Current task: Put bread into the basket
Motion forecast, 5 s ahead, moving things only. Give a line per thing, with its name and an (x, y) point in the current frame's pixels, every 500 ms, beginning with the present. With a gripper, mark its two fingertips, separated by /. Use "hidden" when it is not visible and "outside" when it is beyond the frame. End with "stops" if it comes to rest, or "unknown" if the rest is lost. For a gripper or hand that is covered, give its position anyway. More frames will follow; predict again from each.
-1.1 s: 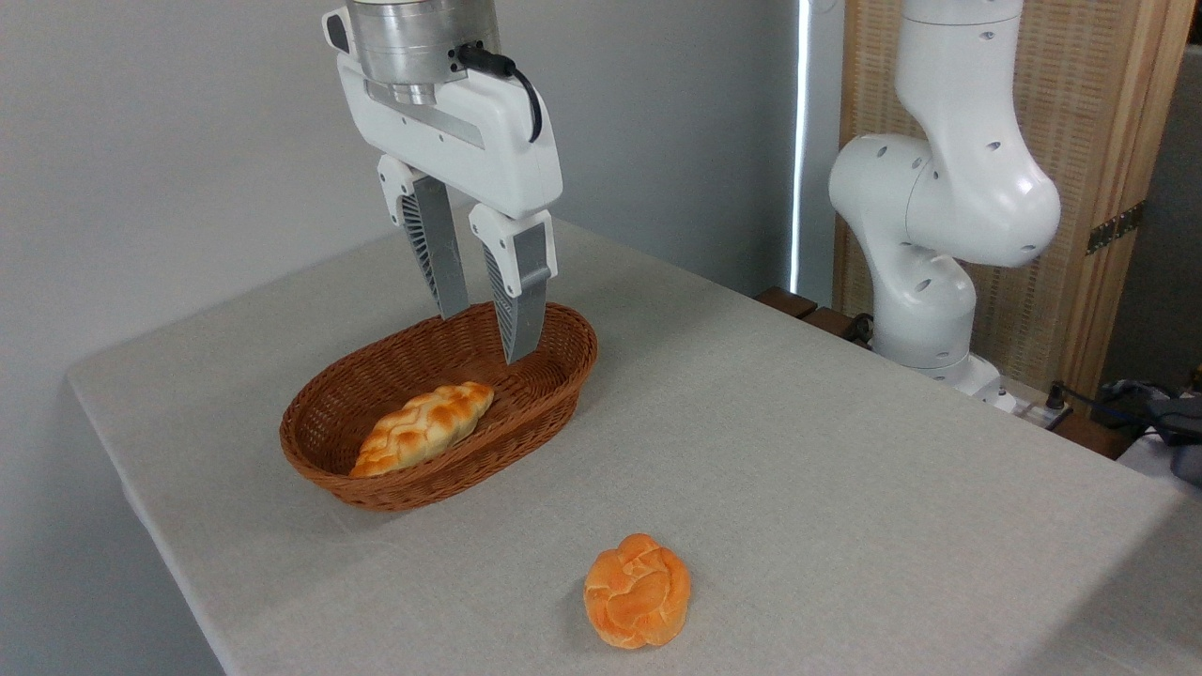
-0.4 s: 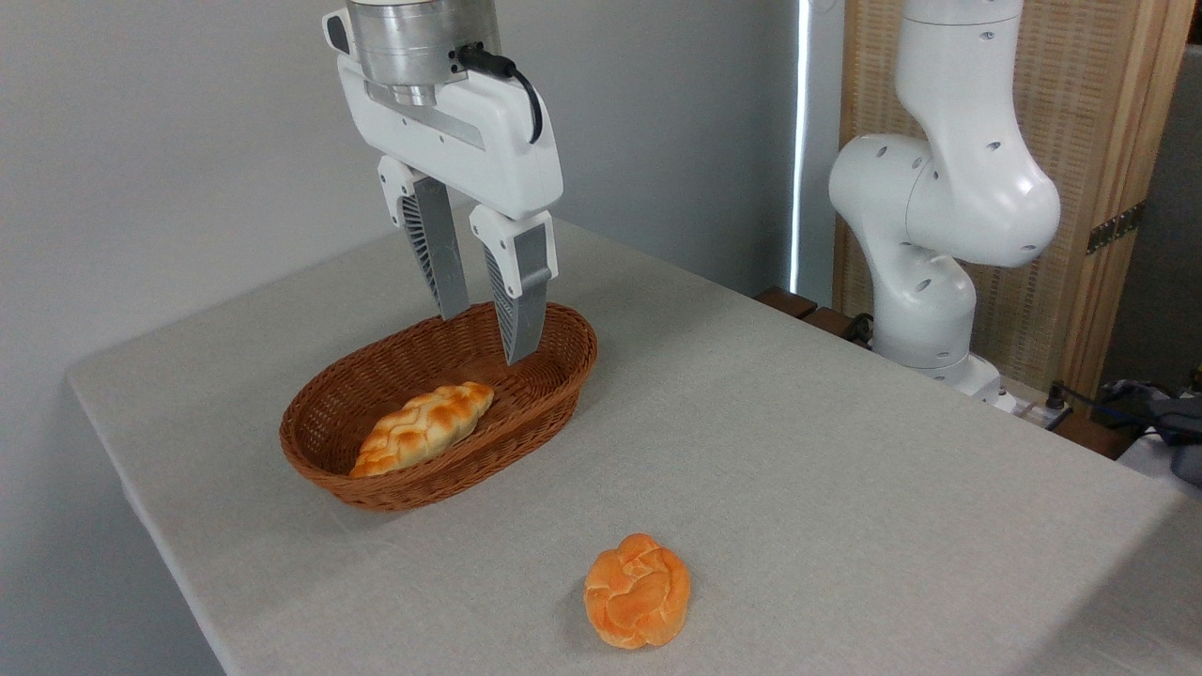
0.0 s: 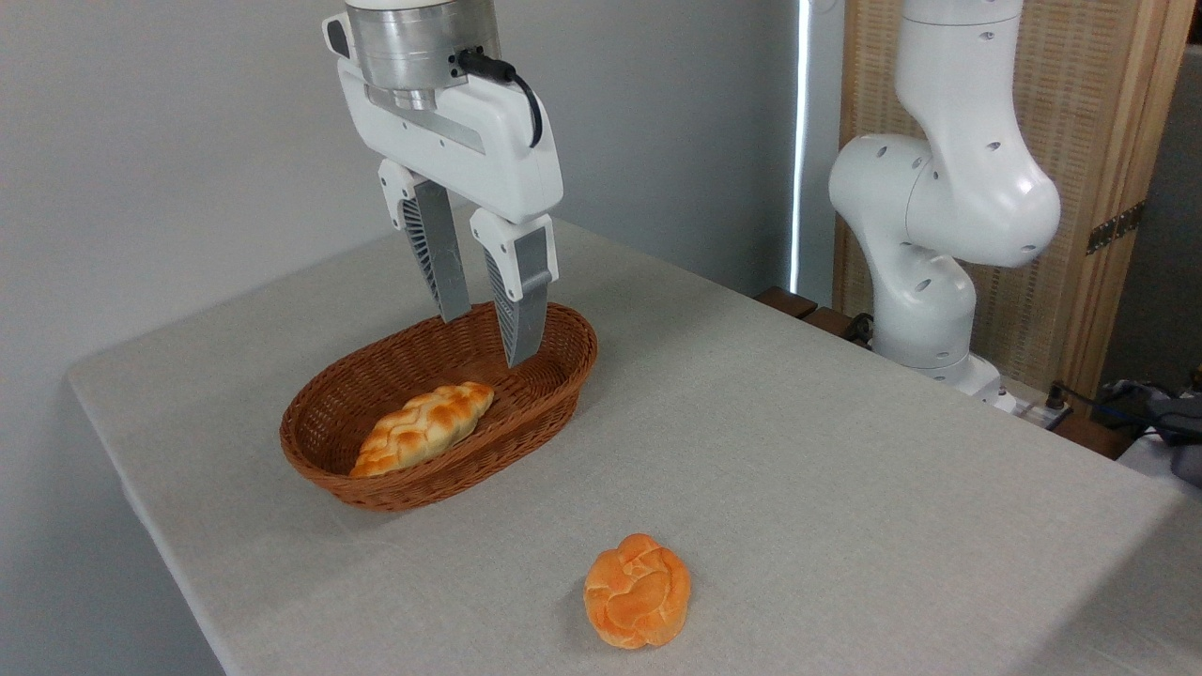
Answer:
round orange bread roll: (637, 591) (637, 591) (637, 591) (637, 591) (637, 591) (637, 591) (639, 597) (640, 601) (637, 601) (635, 601) (591, 537)
robot gripper: (456, 317)/(522, 361) (430, 347)/(498, 392) (421, 424)/(483, 475) (478, 476)/(542, 524) (535, 528)/(602, 572) (580, 558)/(650, 597) (599, 571)/(670, 605) (599, 573)/(676, 620) (598, 573)/(670, 618) (599, 574)/(663, 613) (561, 511)/(618, 548)

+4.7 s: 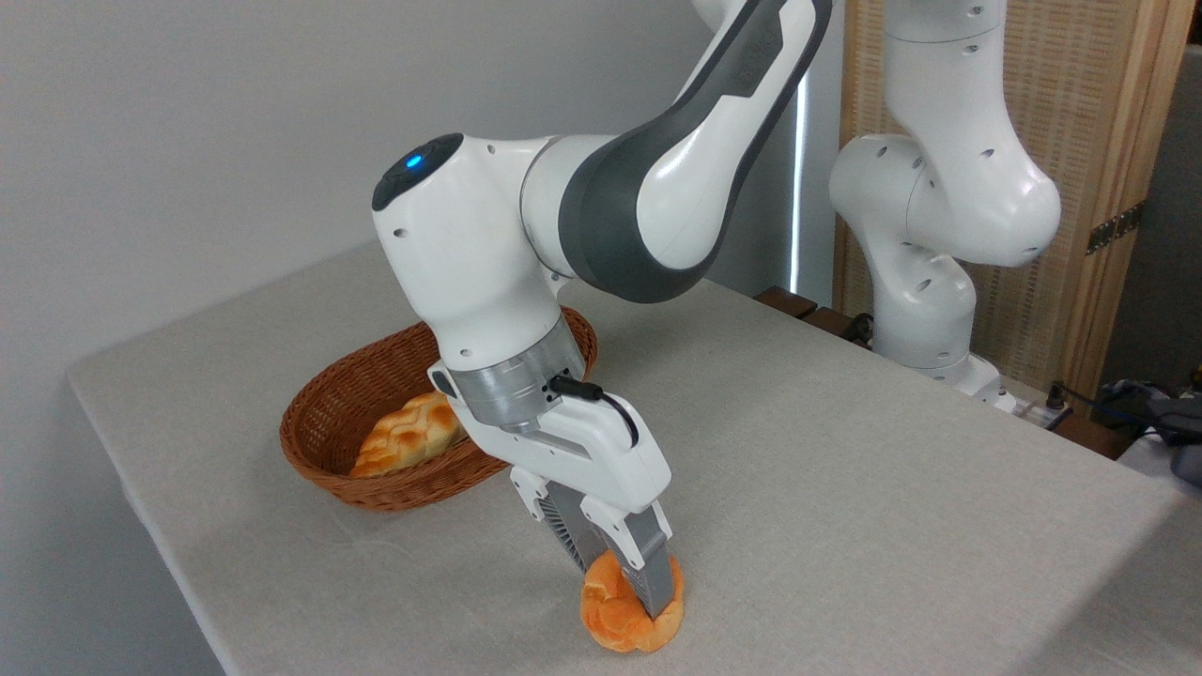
round orange bread roll: (631, 599) (564, 496) (507, 389) (486, 325) (496, 338) (507, 353) stops
robot gripper: (597, 573)/(659, 612) (536, 471)/(590, 505) (486, 370)/(530, 396) (469, 315)/(503, 333) (476, 327)/(508, 344) (480, 336)/(514, 350) (428, 321)/(483, 338) (421, 295)/(481, 330) (430, 299)/(494, 335) (439, 303)/(508, 340) (447, 306)/(518, 344)

